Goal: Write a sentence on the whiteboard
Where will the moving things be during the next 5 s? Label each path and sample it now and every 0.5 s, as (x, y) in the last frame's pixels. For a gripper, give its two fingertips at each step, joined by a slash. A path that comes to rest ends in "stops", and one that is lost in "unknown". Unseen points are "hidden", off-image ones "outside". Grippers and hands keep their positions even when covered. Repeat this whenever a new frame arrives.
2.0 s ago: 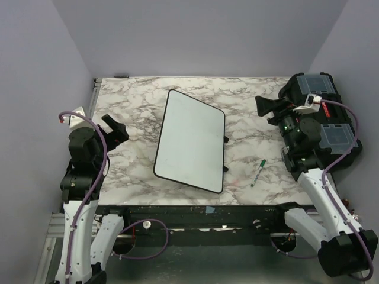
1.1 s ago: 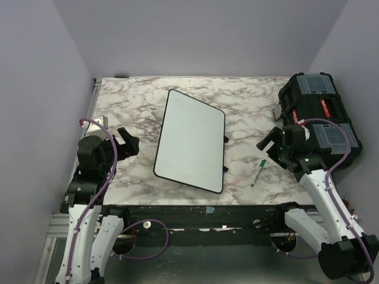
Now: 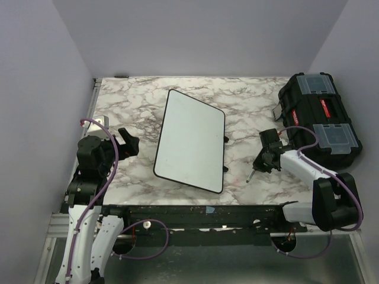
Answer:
white marker pen: (253, 172) (235, 155) (214, 148) (212, 150) (210, 152) (210, 150) (213, 128) (214, 123) stops
green marker cap: hidden (236, 141) (211, 133) (208, 136) (206, 139) (203, 137) (202, 117) (202, 114) stops
robot's left gripper: (118, 141)/(138, 138) (130, 138)/(148, 139) (171, 138)/(182, 144) (199, 133)/(205, 136) (207, 137)/(208, 138) (206, 133)/(207, 134) (201, 111)/(202, 112) (200, 109)/(201, 109) (201, 110)/(202, 110) (203, 109)/(204, 109) (204, 108)/(204, 108)
robot's right gripper: (255, 168)/(255, 168) (234, 151)/(234, 151) (213, 144)/(213, 144) (208, 150)/(208, 150) (208, 151)/(208, 150) (204, 153)/(212, 144) (216, 143)/(216, 133) (216, 132)/(215, 127) (216, 126)/(216, 122) (212, 124)/(213, 122) (212, 124)/(213, 121)

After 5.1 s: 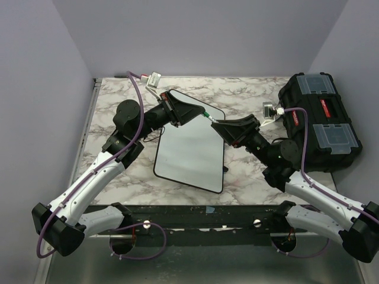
black-framed whiteboard: (191, 141) (191, 141) (191, 141) (191, 141) (191, 141) (191, 141) (191, 141) (191, 141) (190, 141) (180, 136) (169, 129)
white marker pen: (216, 122) (216, 122) (217, 123) (224, 128) (241, 129) (253, 116) (255, 120) (257, 123) (256, 124) stops
green marker cap: (204, 113) (204, 112) (205, 114) (206, 114) (210, 110) (239, 127) (246, 150) (242, 153) stops
robot's left gripper: (204, 108)/(204, 108) (204, 107)/(204, 107) (204, 107)/(204, 107) (207, 111)/(207, 111) (203, 100)/(204, 99) (238, 123)/(239, 122) (245, 146)/(247, 146) (236, 150)/(245, 151) (227, 156)/(237, 158) (213, 157)/(225, 162) (199, 155)/(211, 161)
robot's right gripper: (212, 124)/(213, 121) (213, 123)/(213, 121) (213, 122)/(213, 122) (219, 129)/(219, 129) (242, 132)/(242, 132) (253, 117)/(253, 117) (255, 122)/(255, 122) (256, 124)/(256, 124) stops

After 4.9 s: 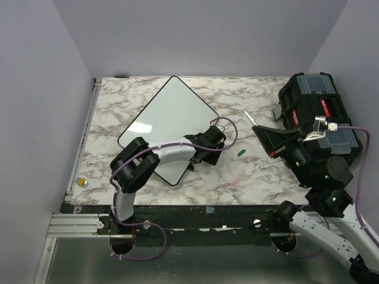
black-framed whiteboard: (170, 130) (166, 127) (166, 127) (166, 127) (166, 127) (166, 127) (166, 128) (176, 128) (192, 133) (192, 135) (193, 136)
white marker pen: (254, 124) (252, 124) (252, 124) (251, 124) (250, 124) (250, 124) (249, 125) (249, 125) (249, 126) (248, 128) (246, 129)
robot's left gripper: (200, 155)/(212, 160) (191, 157)/(203, 164) (195, 144)/(208, 151) (155, 109)/(173, 112) (113, 101)/(132, 95) (127, 112)/(140, 104) (142, 111)/(153, 106) (171, 108)/(182, 107) (193, 111)/(204, 113) (190, 101)/(203, 105) (175, 104)/(186, 107)
robot's right gripper: (254, 125)/(254, 125) (251, 125)/(252, 125) (249, 124)/(250, 124) (250, 124)/(250, 124) (249, 125)/(250, 125) (249, 126)/(249, 125) (248, 125)/(249, 125) (248, 126)/(248, 126) (247, 127)/(248, 127) (246, 128)/(247, 128) (244, 129)/(245, 129)

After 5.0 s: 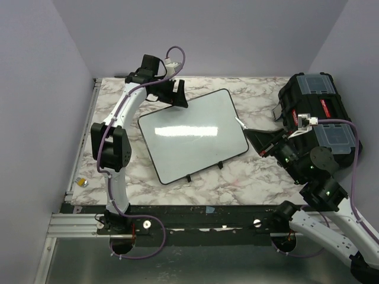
white marker pen: (246, 129) (239, 129) (226, 128) (196, 137) hidden hidden hidden hidden hidden hidden hidden
robot's left gripper: (176, 102)/(187, 106) (175, 111)/(178, 111) (179, 114)/(179, 114) (177, 114)/(177, 114) stops
robot's right gripper: (244, 129)/(245, 129) (239, 129)/(239, 129) (226, 127)/(227, 127) (192, 137)/(193, 136) (173, 135)/(175, 135) (168, 134)/(169, 133) (165, 133)/(167, 132) (163, 134)/(165, 134) (164, 140)/(165, 140) (169, 140)/(170, 140) (169, 146)/(170, 145)

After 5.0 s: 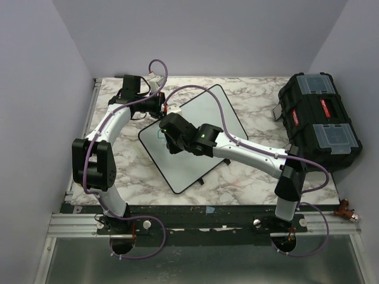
black-framed whiteboard: (193, 138) (194, 138) (195, 137) (191, 131) stops
robot's left gripper: (175, 115)/(176, 116) (175, 114)/(176, 115) (175, 114)/(176, 114) (172, 108)/(173, 109) stops
robot's right gripper: (169, 145)/(170, 145) (165, 147)/(166, 146) (165, 142)/(167, 142) (169, 139)/(171, 139) (172, 134)/(174, 134) (172, 127)/(173, 127) (169, 127)/(171, 127) (169, 128)/(170, 128) (174, 136)/(175, 135) (173, 134)/(175, 133) (170, 124)/(171, 123)

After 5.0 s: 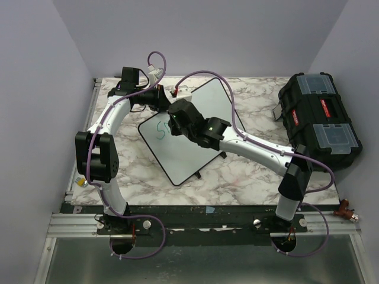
robot's right gripper: (170, 123)/(171, 123) (172, 128)/(173, 128) (176, 132)/(177, 132) (172, 125)/(173, 125) (174, 125)/(175, 124) (179, 131)/(180, 131) (181, 127)/(183, 127) (184, 122)/(186, 122) (183, 119)/(184, 119) (181, 122)/(183, 121) (183, 125)/(184, 125)

